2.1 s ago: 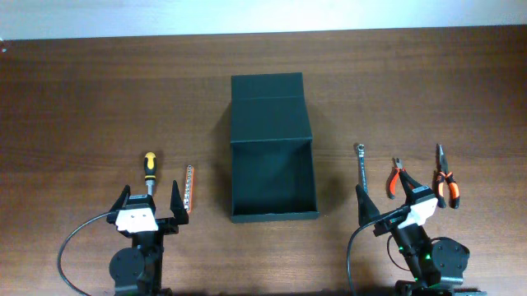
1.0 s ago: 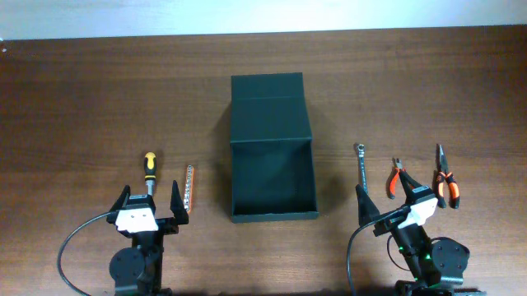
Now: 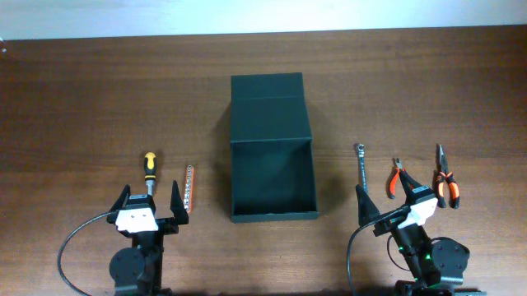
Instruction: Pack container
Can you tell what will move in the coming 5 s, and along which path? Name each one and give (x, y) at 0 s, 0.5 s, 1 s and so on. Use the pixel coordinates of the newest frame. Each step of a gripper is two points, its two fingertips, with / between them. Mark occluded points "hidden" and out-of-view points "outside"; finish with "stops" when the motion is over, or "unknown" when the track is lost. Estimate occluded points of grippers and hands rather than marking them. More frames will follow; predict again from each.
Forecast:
robot's right gripper: (359, 187)/(397, 173) (350, 195)/(383, 178) (358, 180)/(394, 166) (377, 129)/(417, 130) (379, 148)/(419, 150) (379, 144)/(421, 146) (351, 162)/(391, 158) (348, 179)/(386, 178) (345, 174)/(384, 175) (343, 178)/(380, 179) (342, 178)/(379, 178)

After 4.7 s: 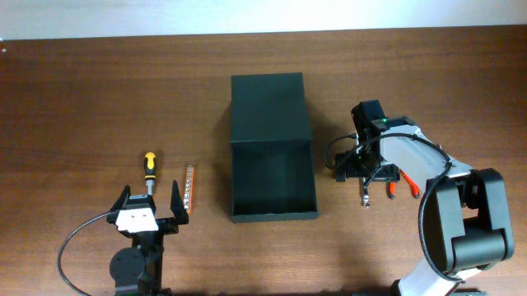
silver ring wrench: (362, 176) (362, 176) (362, 176) (362, 176) (362, 176) (362, 176) (362, 176) (362, 176) (364, 161) (349, 132) (291, 144)
robot's right gripper: (342, 178)/(379, 179) (342, 177)/(379, 178) (348, 175)/(384, 178) (350, 177)/(386, 178) (347, 179)/(383, 180) (344, 180)/(380, 180) (354, 180)/(370, 180) (359, 180)/(364, 180) (363, 172)/(363, 172) (361, 128)/(362, 128) (294, 150)/(295, 150)

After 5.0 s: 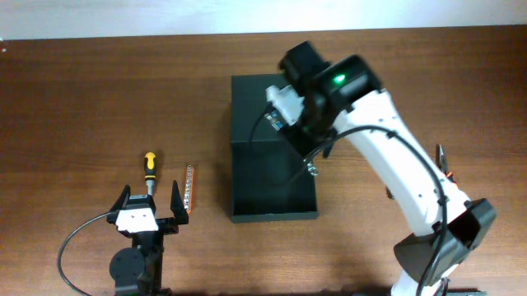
silver ring wrench: (291, 144) (278, 160) (277, 169) (275, 176) (273, 176) (273, 180) stops
robot's right gripper: (294, 150)/(295, 150) (282, 162)/(283, 161) (284, 179)/(284, 178) (280, 181)/(280, 181) (277, 179)/(277, 179) (277, 184)/(278, 184) (277, 189)/(280, 185) (270, 184)/(281, 171) (281, 138)/(313, 108) (385, 135)/(435, 128) (406, 164)/(452, 172)

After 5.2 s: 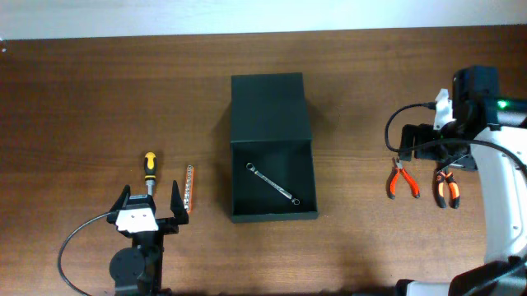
small red-handled cutting pliers: (403, 179) (403, 179) (403, 179) (403, 179) (403, 179) (403, 179) (403, 179) (403, 179) (403, 179) (397, 177) (392, 175)
robot's right gripper: (400, 154)/(444, 161) (374, 168)/(410, 176) (376, 181)/(413, 190) (363, 186)/(400, 192) (365, 182)/(402, 187) (365, 178)/(402, 183) (364, 177)/(401, 183) (364, 175)/(401, 183) (364, 175)/(400, 183) (371, 176)/(389, 180) (378, 178)/(382, 178)

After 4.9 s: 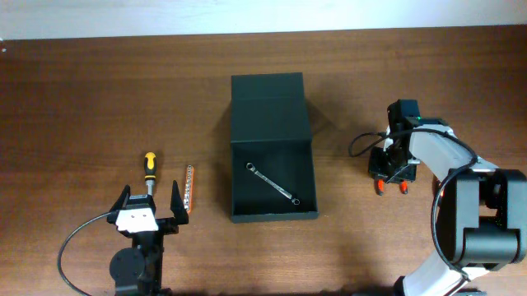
small red-handled cutting pliers: (392, 176) (390, 173) (388, 149) (339, 133) (291, 158) (276, 162) (273, 172) (273, 173) (277, 174) stops
robot's right gripper: (377, 178)/(383, 179) (379, 177)/(380, 177) (376, 155)/(376, 155) (328, 142)/(328, 142) (288, 166)/(289, 166) (274, 168)/(275, 168) (275, 180)/(275, 180) (274, 182)/(274, 182) (271, 185)/(278, 179) (256, 168)/(287, 145) (292, 131)/(331, 114)

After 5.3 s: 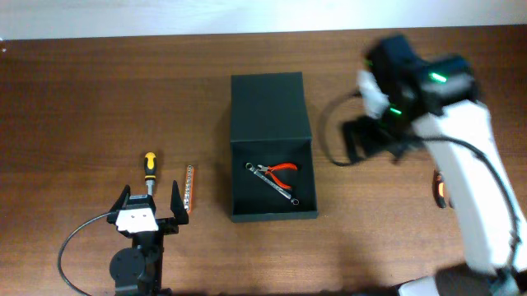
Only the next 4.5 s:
robot's right gripper: (350, 154)/(397, 147) (435, 161)/(484, 182) (436, 156)/(485, 166) (432, 153)/(479, 156) (417, 171)/(458, 174) (411, 176)/(450, 182) (412, 169)/(451, 176) (413, 168)/(452, 174) (409, 175)/(447, 181) (407, 177)/(445, 183)

